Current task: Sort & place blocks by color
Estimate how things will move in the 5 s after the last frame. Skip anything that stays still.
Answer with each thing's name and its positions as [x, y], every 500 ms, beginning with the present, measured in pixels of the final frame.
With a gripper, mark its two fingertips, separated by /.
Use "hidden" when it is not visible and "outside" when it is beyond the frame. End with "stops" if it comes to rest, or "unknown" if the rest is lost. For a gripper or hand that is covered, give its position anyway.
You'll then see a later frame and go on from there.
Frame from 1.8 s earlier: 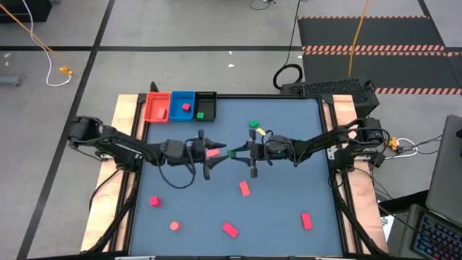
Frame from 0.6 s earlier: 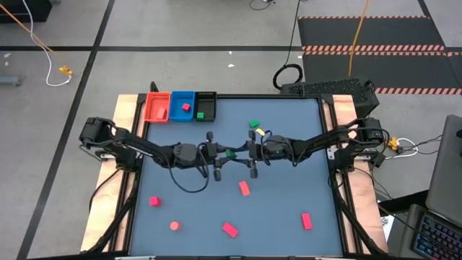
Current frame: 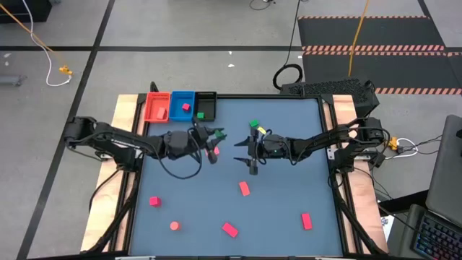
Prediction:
green rectangular block: [219, 134] [207, 112] stops
robot's left gripper: [224, 129]/[227, 133] [208, 100]/[211, 103] [203, 97]/[209, 100] [203, 96]/[216, 104] [219, 133]/[224, 143] [221, 134]/[225, 144] [219, 126]/[224, 136] [219, 127]/[223, 136] [219, 129]/[223, 139] stops
robot's right gripper: [233, 158]/[234, 146] [233, 157]/[233, 145] [232, 153]/[233, 141] [234, 150]/[235, 139] [244, 144]/[247, 134] [252, 125]/[255, 116] [249, 130]/[253, 122] [245, 124]/[251, 117] [247, 124]/[251, 119] [249, 125]/[249, 125] [246, 122]/[247, 120]

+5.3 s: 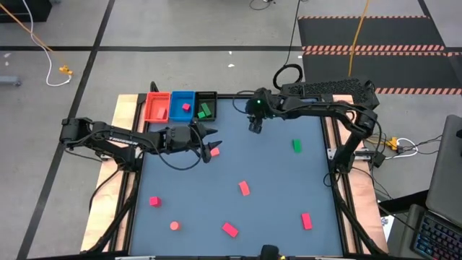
green rectangular block: hidden [257, 117] [253, 114] [253, 116] [250, 118] [229, 142] [224, 152] [222, 154] [220, 156] [214, 147] [208, 117]
robot's left gripper: [218, 131]/[222, 141] [218, 131]/[222, 141] [217, 132]/[222, 142] [217, 132]/[222, 142] [217, 133]/[222, 143] [217, 138]/[220, 150] [219, 147]/[219, 159] [226, 150]/[225, 161] [225, 153]/[225, 157] [218, 143]/[219, 146] [212, 113]/[214, 116]
robot's right gripper: [247, 117]/[250, 109] [254, 120]/[255, 112] [250, 118]/[251, 110] [252, 120]/[254, 113] [251, 122]/[252, 118] [230, 144]/[230, 139] [222, 154]/[221, 149] [221, 157]/[220, 153] [222, 158]/[221, 154] [221, 160]/[220, 148] [222, 172]/[220, 158]

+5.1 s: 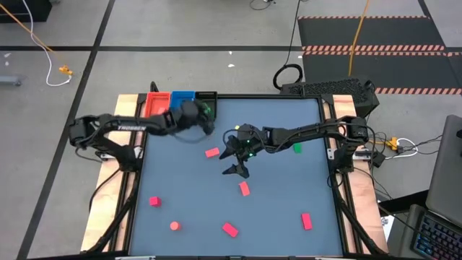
green rectangular block: [297, 146] [297, 146] [297, 146] [297, 146] [297, 146] [297, 146] [297, 146] [297, 146] [278, 137] [251, 127] [232, 118]
robot's left gripper: [209, 110]/[212, 112] [206, 103]/[209, 106] [204, 102]/[214, 109] [219, 126]/[221, 134] [225, 141]/[227, 149] [228, 145]/[229, 154] [229, 139]/[230, 148] [228, 138]/[230, 147] [227, 138]/[229, 148] [226, 133]/[228, 142] [222, 127]/[225, 136]
robot's right gripper: [222, 173]/[219, 159] [221, 168]/[218, 154] [223, 169]/[220, 155] [230, 166]/[229, 153] [250, 169]/[253, 157] [284, 151]/[295, 142] [287, 145]/[299, 140] [293, 145]/[298, 142] [274, 137]/[278, 134] [247, 127]/[249, 124] [219, 119]/[221, 116]

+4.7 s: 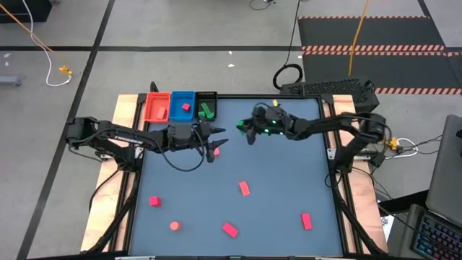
green rectangular block: [242, 125] [225, 113] [211, 104] [210, 109] [209, 104] stops
robot's left gripper: [226, 130]/[228, 139] [216, 128]/[219, 136] [214, 135]/[216, 144] [213, 138]/[215, 147] [213, 139]/[215, 148] [212, 139]/[213, 148] [206, 143]/[206, 153] [205, 145]/[206, 155] [205, 147]/[205, 157] [203, 147]/[203, 157] [201, 140]/[203, 150]
robot's right gripper: [237, 126]/[239, 122] [213, 114]/[214, 110] [207, 105]/[209, 102] [206, 103]/[210, 98] [206, 111]/[209, 106] [211, 150]/[210, 141] [213, 156]/[211, 147] [215, 156]/[215, 147] [216, 155]/[216, 149] [216, 156]/[216, 151] [213, 147]/[213, 142]

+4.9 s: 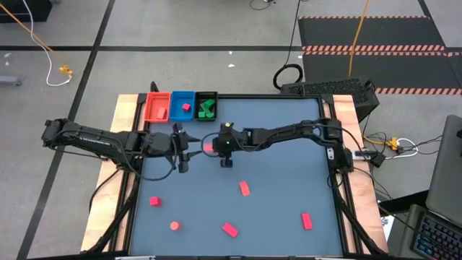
orange rectangular block: [210, 147] [208, 139] [206, 138] [206, 137] [209, 140] [212, 138] [218, 136] [222, 138] [221, 142] [221, 142] [211, 134]
robot's left gripper: [201, 141]/[203, 151] [202, 135]/[205, 143] [200, 134]/[205, 141] [199, 131]/[204, 137] [196, 133]/[199, 142] [198, 132]/[201, 140] [207, 133]/[209, 141] [216, 138]/[218, 146] [219, 138]/[221, 147] [221, 144]/[221, 146] [211, 133]/[212, 135]
robot's right gripper: [213, 151]/[214, 145] [212, 141]/[213, 135] [208, 141]/[209, 135] [207, 143]/[208, 138] [211, 144]/[212, 139] [211, 145]/[213, 140] [220, 137]/[222, 131] [224, 142]/[225, 137] stops

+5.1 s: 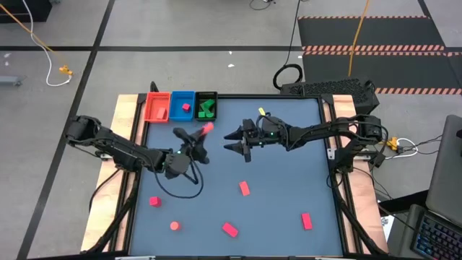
orange rectangular block: [206, 129] [186, 111] [162, 110] hidden [159, 113] stops
robot's left gripper: [205, 129]/[206, 131] [184, 113]/[186, 115] [159, 106]/[161, 107] [160, 110]/[171, 113] [171, 139]/[179, 145] [165, 173]/[170, 179] [161, 200]/[161, 210] [154, 194]/[154, 208] [156, 192]/[157, 209] [154, 193]/[154, 209] [155, 196]/[155, 204]
robot's right gripper: [224, 145]/[224, 137] [225, 148]/[225, 139] [233, 147]/[231, 138] [243, 147]/[241, 137] [257, 144]/[254, 134] stops

